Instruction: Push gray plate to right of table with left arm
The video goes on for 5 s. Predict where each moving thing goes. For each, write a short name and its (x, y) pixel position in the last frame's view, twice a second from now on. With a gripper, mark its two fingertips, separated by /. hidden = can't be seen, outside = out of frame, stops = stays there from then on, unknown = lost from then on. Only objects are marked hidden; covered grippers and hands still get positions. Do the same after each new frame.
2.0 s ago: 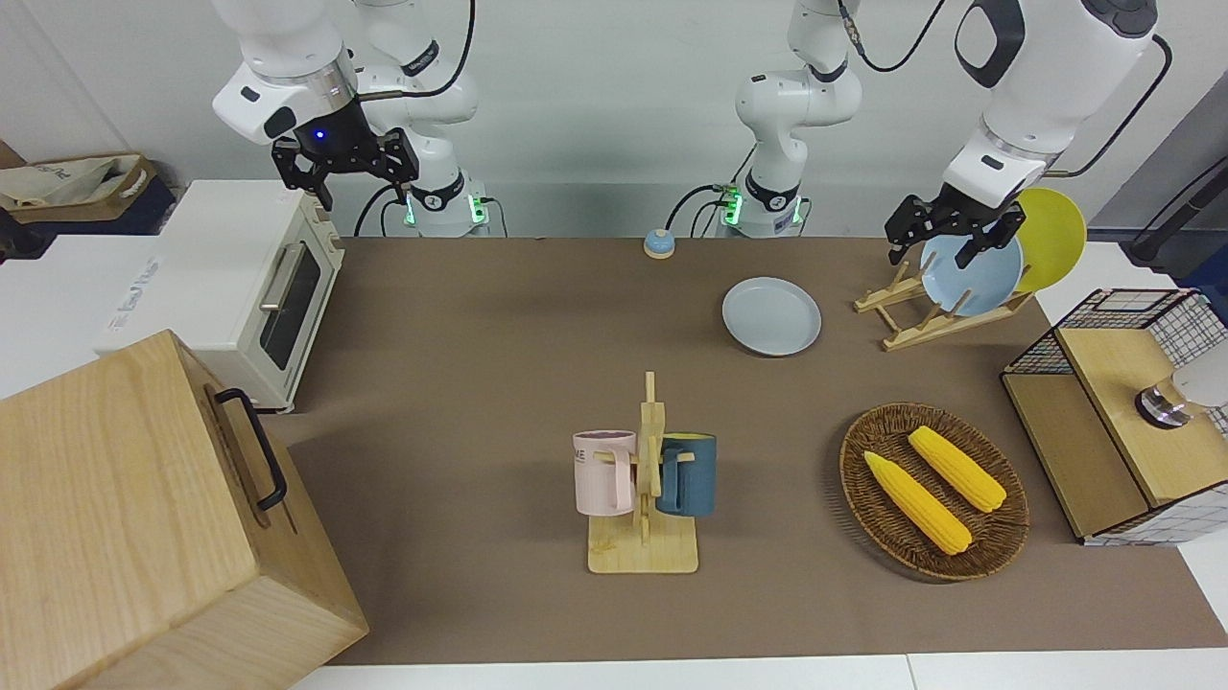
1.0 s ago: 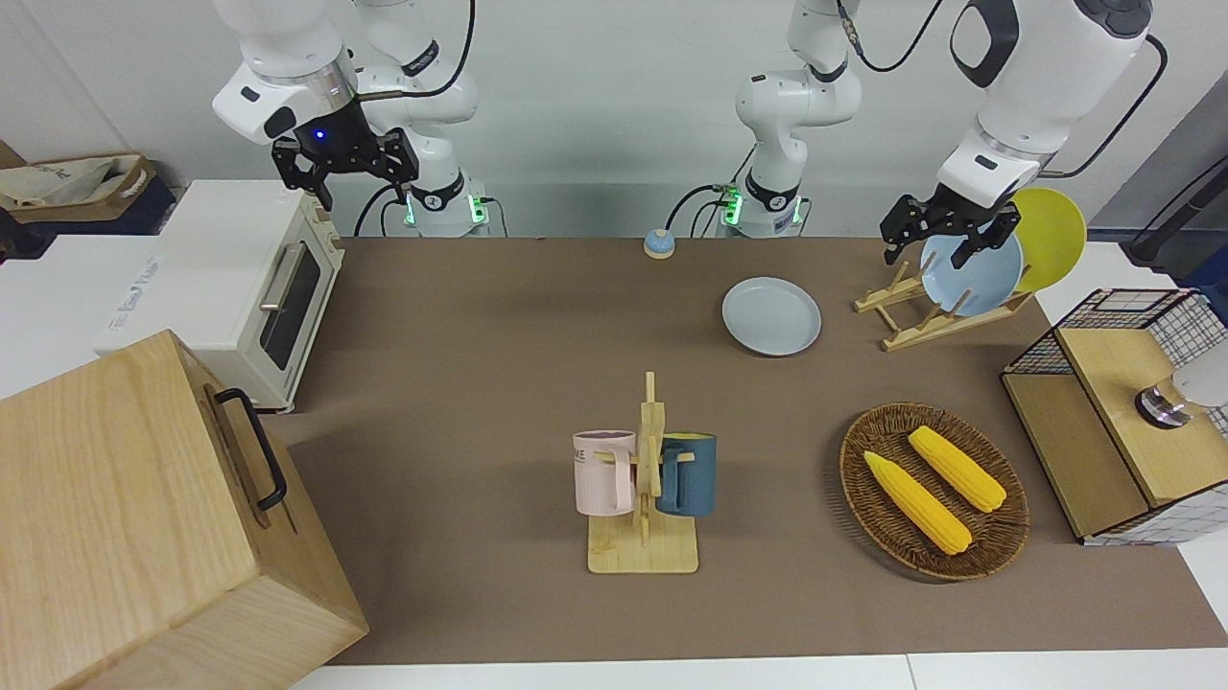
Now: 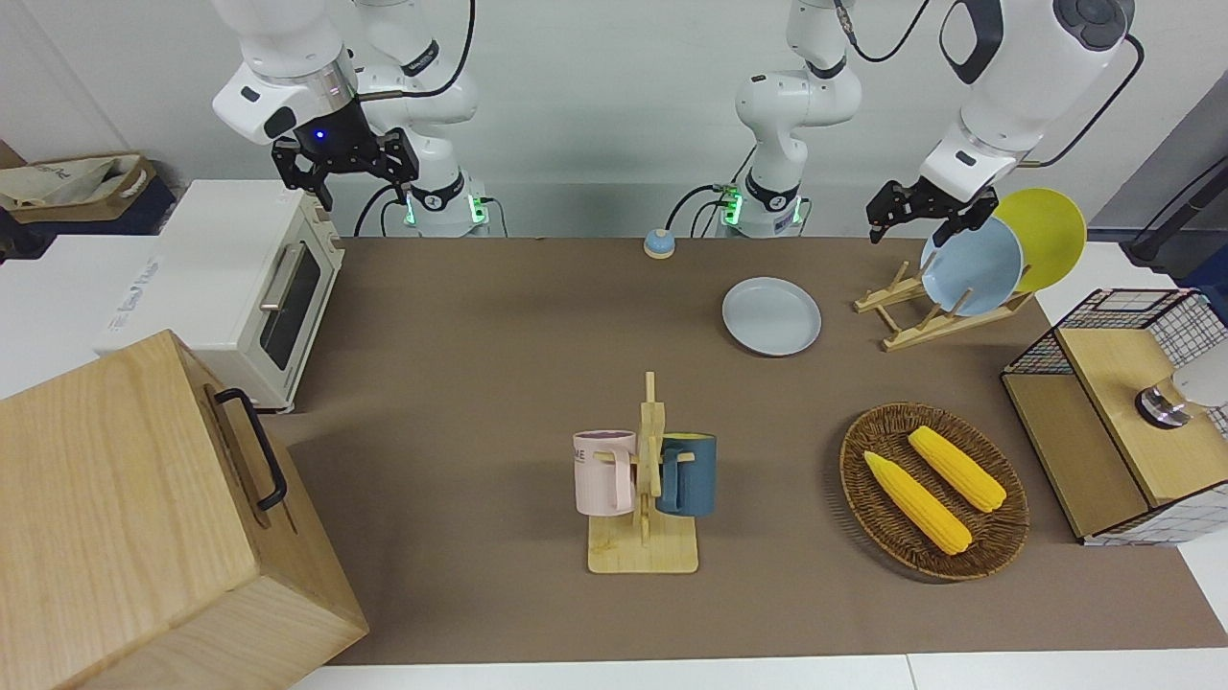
gray plate: (771, 316) (771, 316) (771, 316) (771, 316) (771, 316) (771, 316) (771, 316) (771, 316) (771, 316) (758, 317) (697, 323)
right gripper: (873, 243)/(936, 245) (854, 261)/(913, 263) (831, 289)/(884, 290) (816, 298)/(868, 298) (799, 306)/(849, 306) (799, 310)/(836, 310) (803, 313)/(824, 314) (806, 316)/(814, 318) (806, 316)/(814, 318) (793, 317)/(800, 319) (733, 322)/(741, 323)

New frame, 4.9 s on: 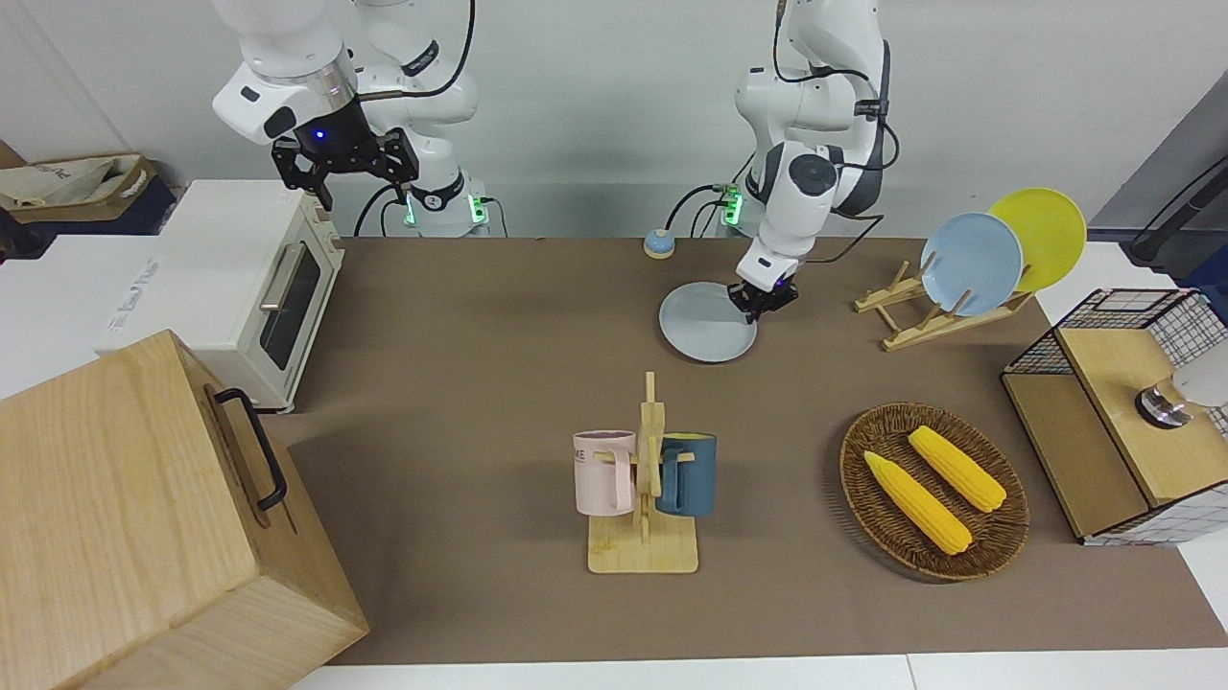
gray plate: (708, 322) (667, 327) (625, 328) (589, 328) (541, 328) (512, 328) (499, 331) (489, 333) stops
right gripper: (744, 320)/(752, 322) (703, 325)/(711, 327) (664, 324)/(671, 326) (630, 323)/(637, 325) (583, 321)/(591, 323) (554, 320)/(562, 322) (540, 322)/(552, 323) (536, 320)/(557, 320) (550, 310)/(584, 310) (564, 301)/(611, 301) (618, 285)/(672, 287)

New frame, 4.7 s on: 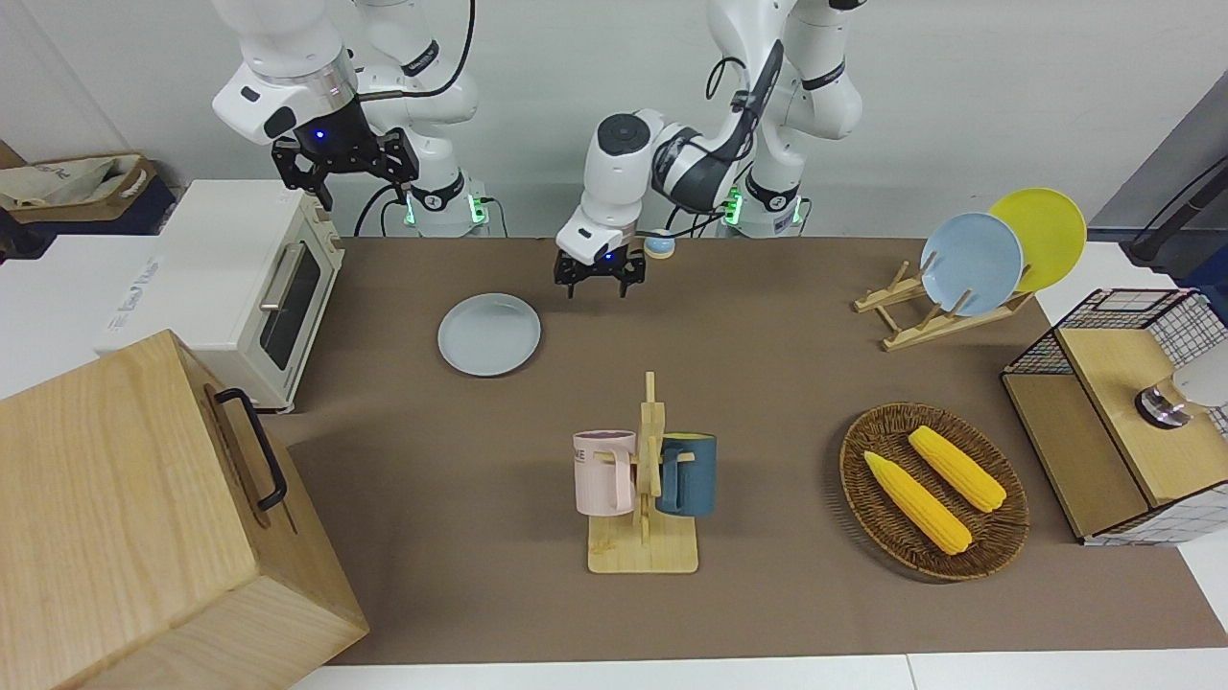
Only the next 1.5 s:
right gripper: (570, 297)/(624, 297) (659, 274)/(715, 278) (748, 251)/(806, 259) (844, 246)/(907, 252)

